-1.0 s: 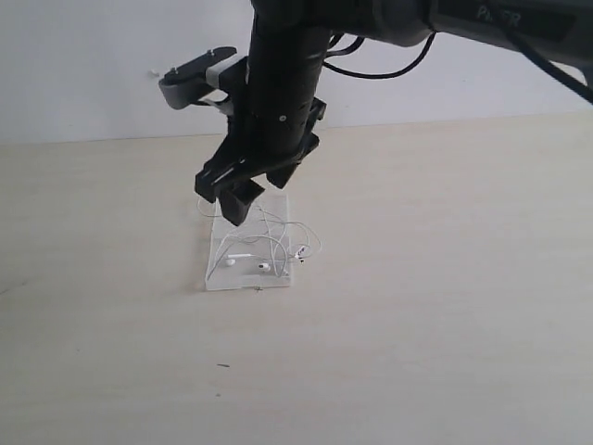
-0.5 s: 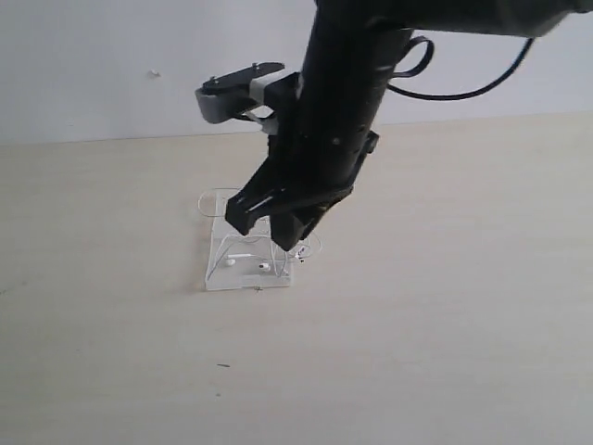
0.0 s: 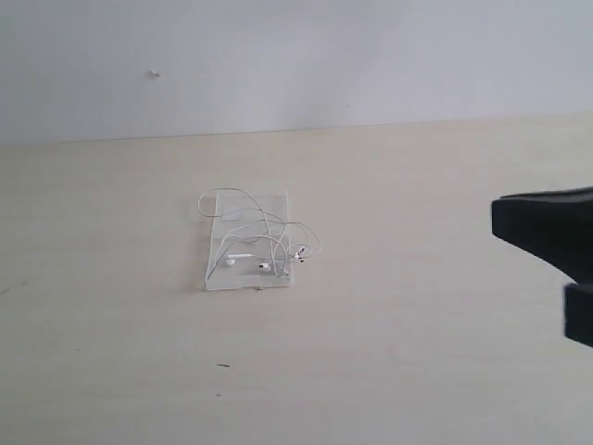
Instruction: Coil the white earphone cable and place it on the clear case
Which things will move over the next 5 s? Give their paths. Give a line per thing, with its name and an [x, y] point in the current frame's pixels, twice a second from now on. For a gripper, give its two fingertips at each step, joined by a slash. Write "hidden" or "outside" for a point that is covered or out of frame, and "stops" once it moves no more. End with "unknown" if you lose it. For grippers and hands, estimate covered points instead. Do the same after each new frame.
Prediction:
robot's right gripper: [485, 215]/[486, 214] [541, 298]/[542, 298] [541, 313]/[541, 313] [541, 313]/[541, 313] [541, 313]/[541, 313] [541, 313]/[541, 313] [541, 312]/[541, 312] [541, 312]/[541, 312] [541, 311]/[541, 311] outside outside

